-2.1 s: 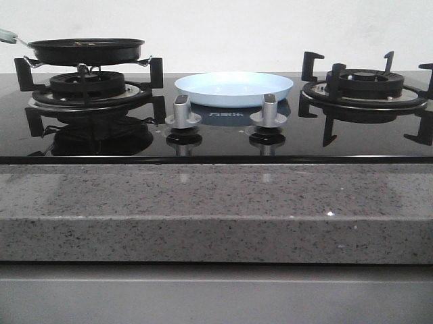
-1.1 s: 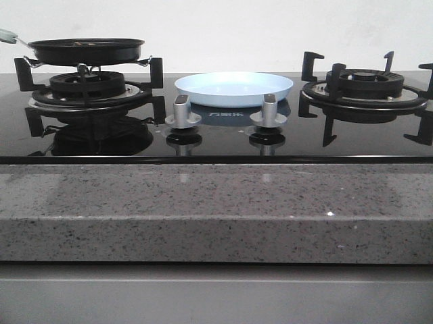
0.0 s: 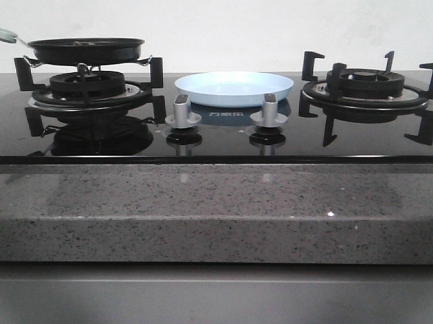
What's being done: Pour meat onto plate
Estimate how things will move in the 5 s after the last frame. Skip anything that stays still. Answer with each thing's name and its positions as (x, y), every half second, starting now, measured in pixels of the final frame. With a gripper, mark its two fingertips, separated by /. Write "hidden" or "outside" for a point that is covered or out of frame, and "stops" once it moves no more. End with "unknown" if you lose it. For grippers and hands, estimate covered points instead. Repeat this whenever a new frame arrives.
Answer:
light blue plate: (234, 89) (234, 89) (234, 89) (234, 89) (234, 89) (233, 90) (231, 91) (230, 92) (228, 78) (232, 31) (238, 71)
robot's right gripper: outside outside outside outside (302, 3)/(330, 11) (282, 47)/(308, 49) (272, 78)/(296, 79) (273, 84)/(281, 85) (273, 74)/(275, 75) (286, 7)/(288, 8) (303, 57)/(305, 57)

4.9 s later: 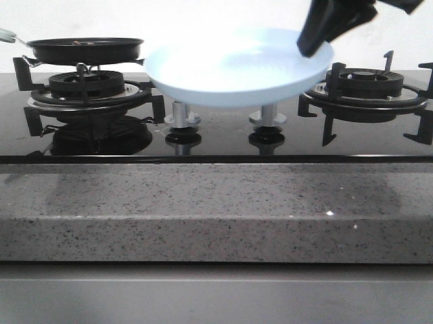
light blue plate: (238, 67) (236, 85) (235, 95) stops
black frying pan: (85, 51) (85, 51) (85, 51) (85, 51) (85, 51) (85, 51) (85, 51) (87, 50) (91, 35) (96, 3) (131, 4)
brown meat slices: (85, 46) (85, 46) (85, 46) (85, 46) (85, 46) (85, 46) (85, 46) (85, 45) (86, 43) hidden (150, 2)
robot's right gripper: (299, 42)/(301, 42) (298, 64)/(300, 65) (296, 72)/(298, 73) stops

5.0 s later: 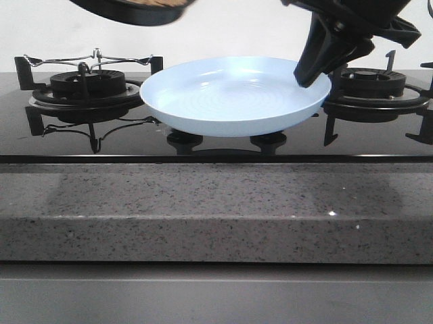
black frying pan: (131, 4) (182, 15) (193, 9) (190, 6) (155, 3) (100, 8) (85, 31) (89, 48) stops
brown meat slices: (150, 2) (186, 24) (198, 37) (206, 74) (210, 99) stops

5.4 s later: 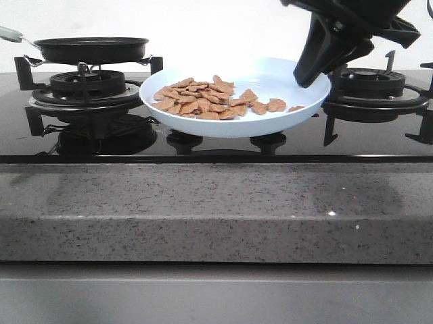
light blue plate: (235, 97) (235, 97) (231, 74) (228, 82) (225, 90) (223, 97) stops
brown meat slices: (210, 99) (210, 99) (206, 76) (206, 84) (207, 91) (208, 97) stops
robot's right gripper: (295, 72)/(298, 73) (295, 72)/(298, 73) (293, 53)/(295, 54) (287, 12)/(289, 13) (273, 69)/(275, 69) (264, 67)/(282, 75) (278, 12)/(303, 21) outside outside outside outside

